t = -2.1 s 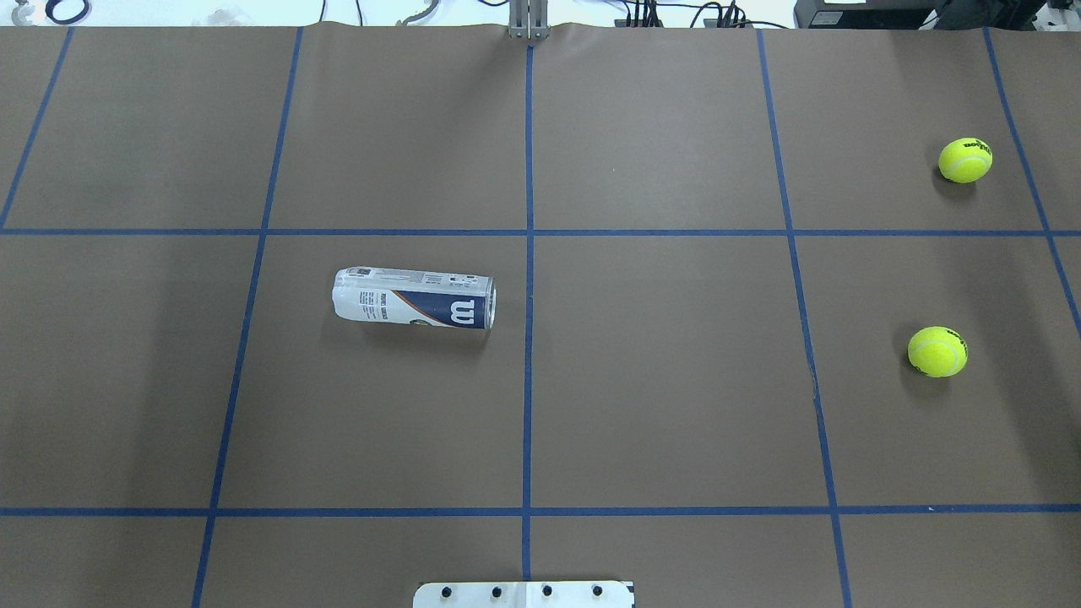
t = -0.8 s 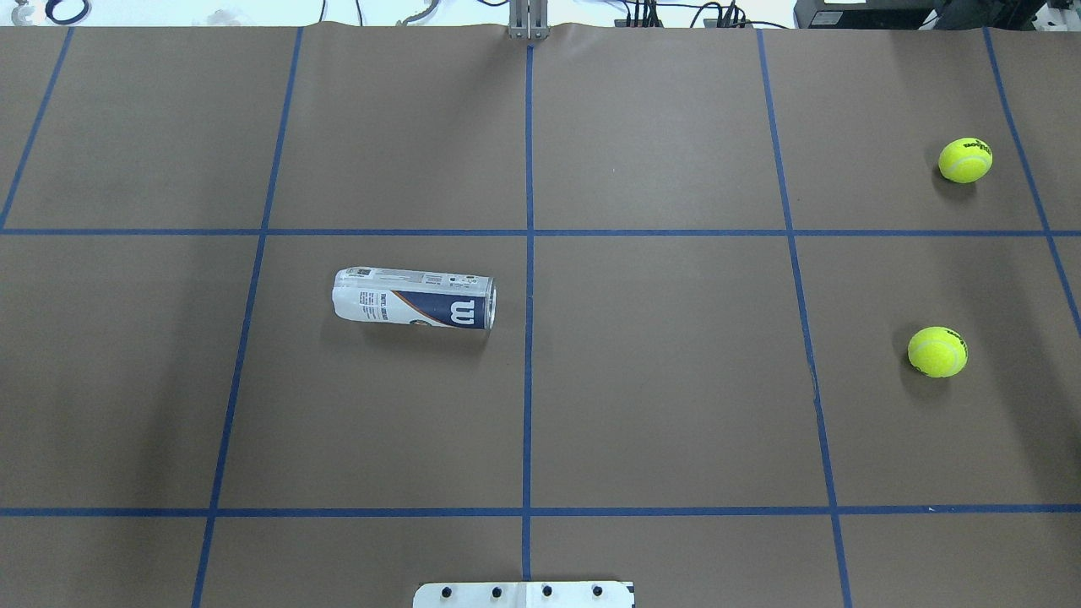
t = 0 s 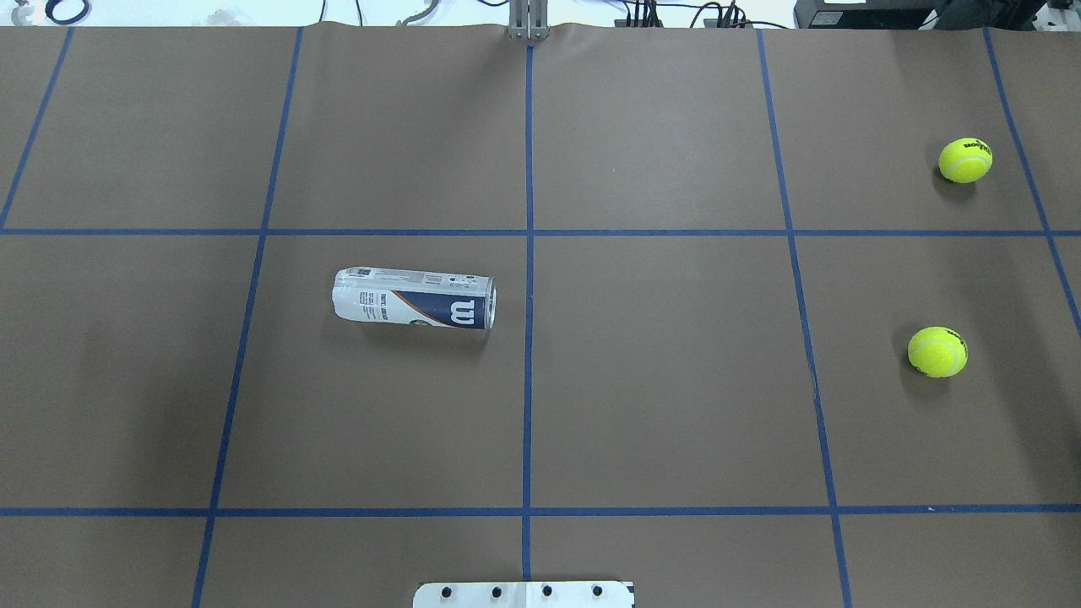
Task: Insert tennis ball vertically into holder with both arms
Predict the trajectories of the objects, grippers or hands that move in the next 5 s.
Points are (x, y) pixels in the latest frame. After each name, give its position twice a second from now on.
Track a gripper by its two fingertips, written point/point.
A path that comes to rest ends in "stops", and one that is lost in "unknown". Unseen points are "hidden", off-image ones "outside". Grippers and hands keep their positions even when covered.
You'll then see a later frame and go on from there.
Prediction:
robot's left gripper: outside outside/(22, 140) (130, 45)/(154, 102) (308, 111)/(323, 173) (400, 165)/(406, 229) (443, 226)/(442, 290) (463, 257)/(459, 321) (483, 258)/(481, 320) (484, 261)/(483, 322) (481, 277)/(480, 337) (484, 289)/(483, 347)

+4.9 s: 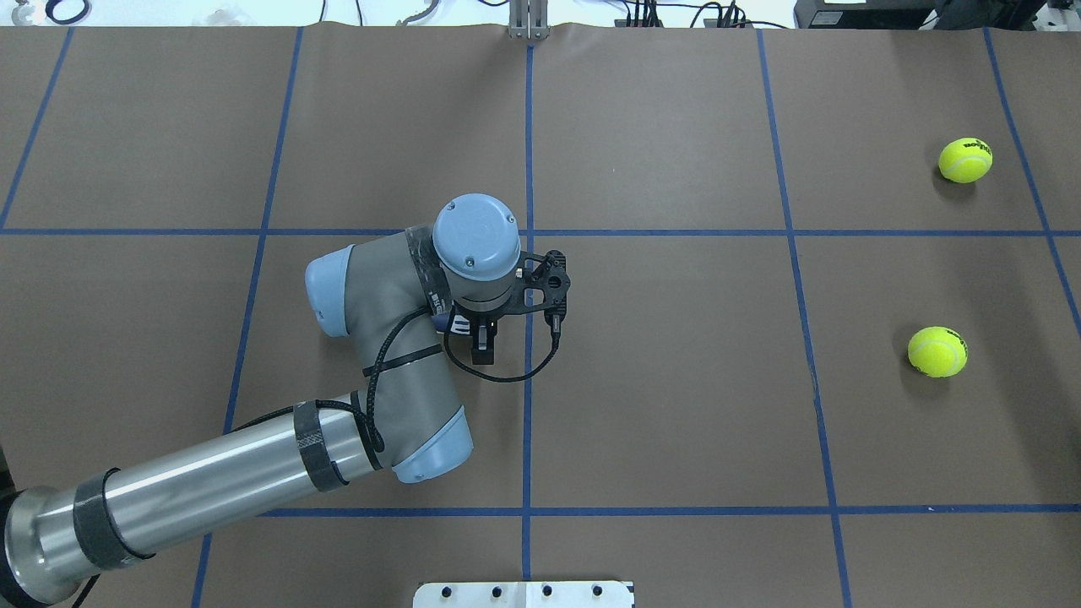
white and navy tennis ball can: (416, 304) (416, 303) (422, 291) (439, 264) (469, 263) (498, 241) (535, 204) (537, 225) (536, 250) (535, 261) (535, 262)
robot's left gripper: (484, 289)/(482, 347) (486, 290)/(484, 346) (489, 286)/(488, 334) (514, 250)/(514, 303) (537, 220)/(550, 278) (525, 185)/(551, 241) (542, 129)/(576, 179) (538, 174)/(569, 219) (536, 197)/(566, 242) (539, 208)/(568, 253) (538, 211)/(569, 257)

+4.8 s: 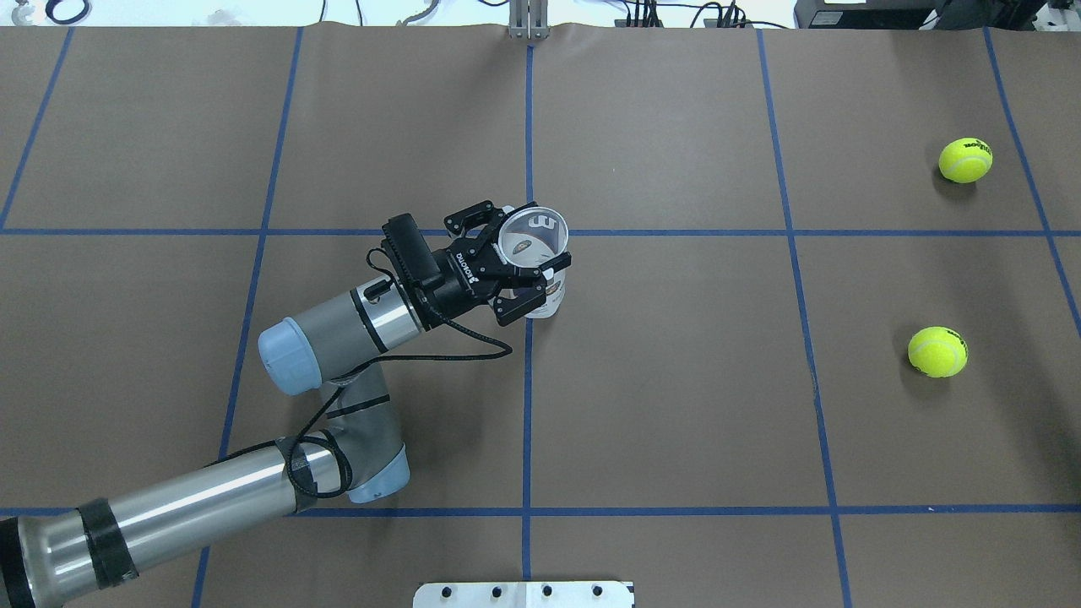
robot's left gripper: (540, 211)/(569, 255) (537, 210)/(569, 259) (541, 210)/(574, 260) (541, 207)/(575, 261) (539, 207)/(573, 261) (533, 212)/(569, 269) (530, 220)/(566, 275) (535, 224)/(571, 279) stops
robot's right gripper: outside outside outside outside outside outside outside (962, 264)/(1030, 261) (897, 310)/(963, 310) (904, 345)/(971, 338) (910, 354)/(975, 344)

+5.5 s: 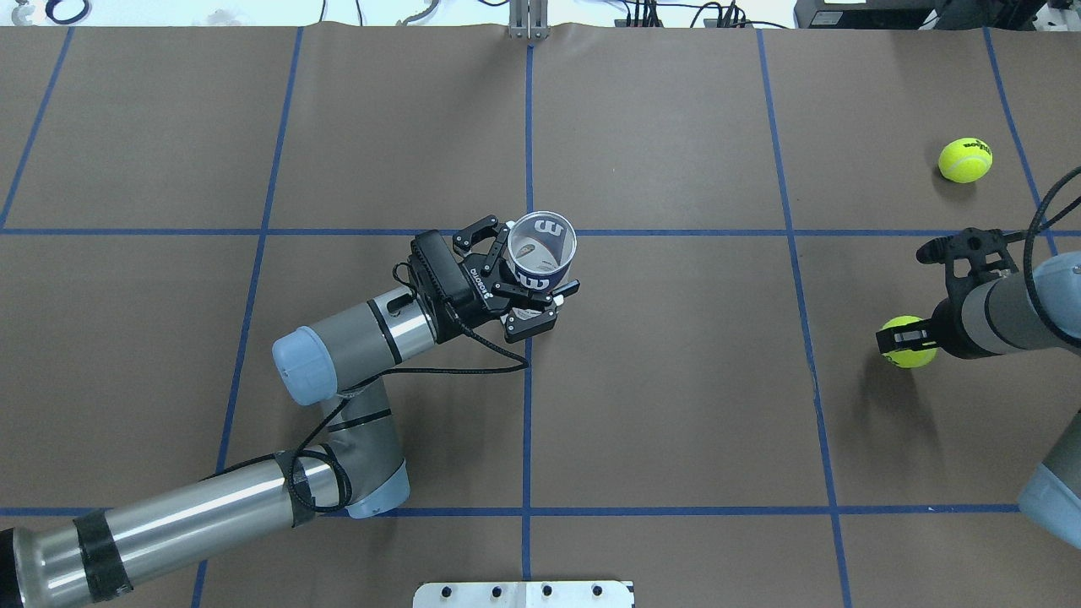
yellow tennis ball: (907, 341) (787, 289) (682, 246) (614, 214) (564, 194) (549, 204) (547, 207) (547, 209) (542, 236) stops
robot's right gripper: (883, 342)/(928, 335) (768, 283)/(811, 288) (653, 228)/(702, 243) (591, 201)/(648, 223) (536, 180)/(594, 204) (523, 192)/(580, 214) (521, 196)/(578, 217) (520, 196)/(579, 217) (512, 189)/(590, 218) (526, 188)/(609, 214) (668, 168)/(747, 169)

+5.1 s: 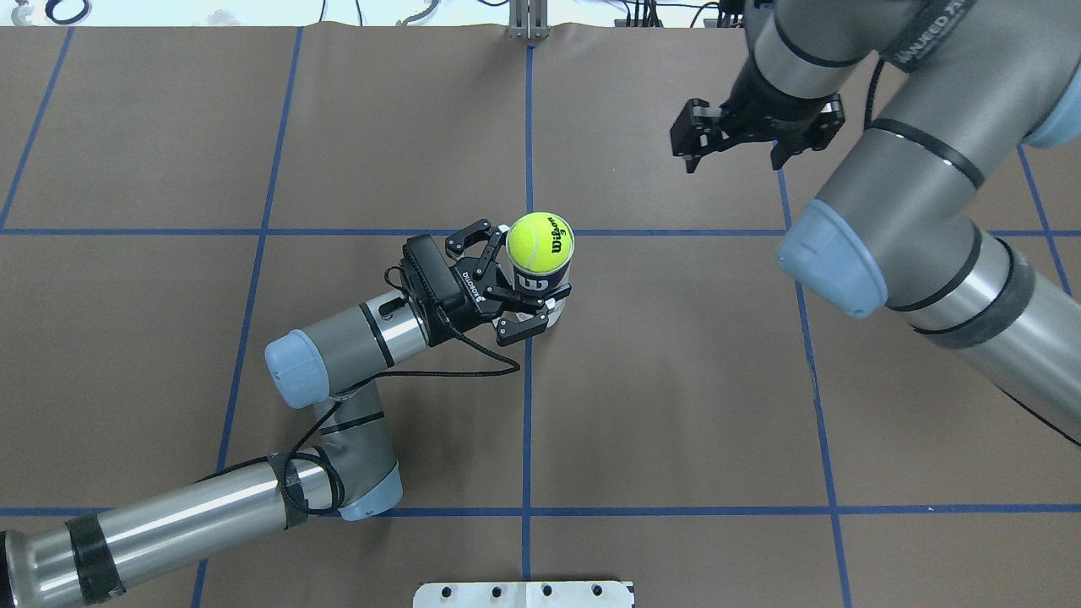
yellow tennis ball: hidden hidden (964, 160) (964, 160) (967, 159) (966, 146) (924, 119) (842, 96) (739, 138) (635, 179) (576, 214)
robot's right gripper: (693, 166)/(771, 163) (840, 146)/(905, 128) (914, 144)/(964, 121) (948, 153)/(997, 125) (947, 170)/(995, 139) (951, 164)/(986, 142) (933, 112)/(973, 100) (813, 83)/(856, 94) (674, 105)/(723, 131) (592, 165)/(648, 188) (548, 204)/(607, 223)

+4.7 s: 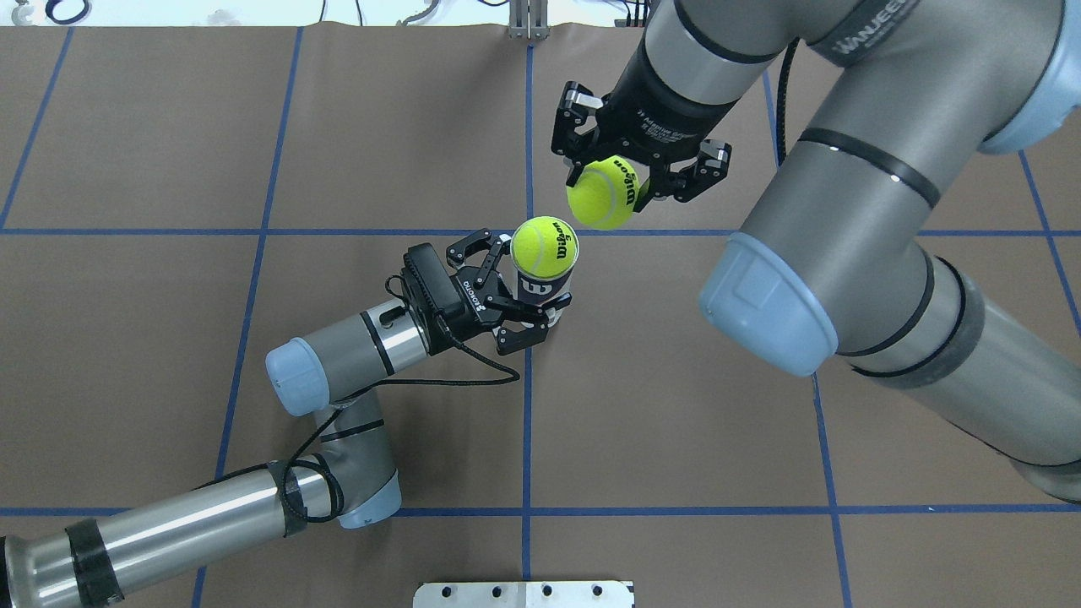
yellow tennis ball: (546, 247) (544, 249) (542, 256) (534, 267) (537, 271) (533, 270) hidden hidden hidden hidden hidden
yellow tennis ball: (603, 193) (568, 222) (551, 244) (536, 250) (523, 235) (523, 228) (528, 234) (536, 249) stops
robot's right gripper: (577, 180)/(634, 202) (536, 213)/(594, 230) (522, 240)/(579, 253) (513, 239)/(569, 251) (498, 229)/(553, 240) (496, 221)/(549, 232) (501, 222)/(554, 234) (509, 225)/(565, 235) (503, 220)/(585, 234) (506, 220)/(586, 232) (528, 245)/(552, 247)

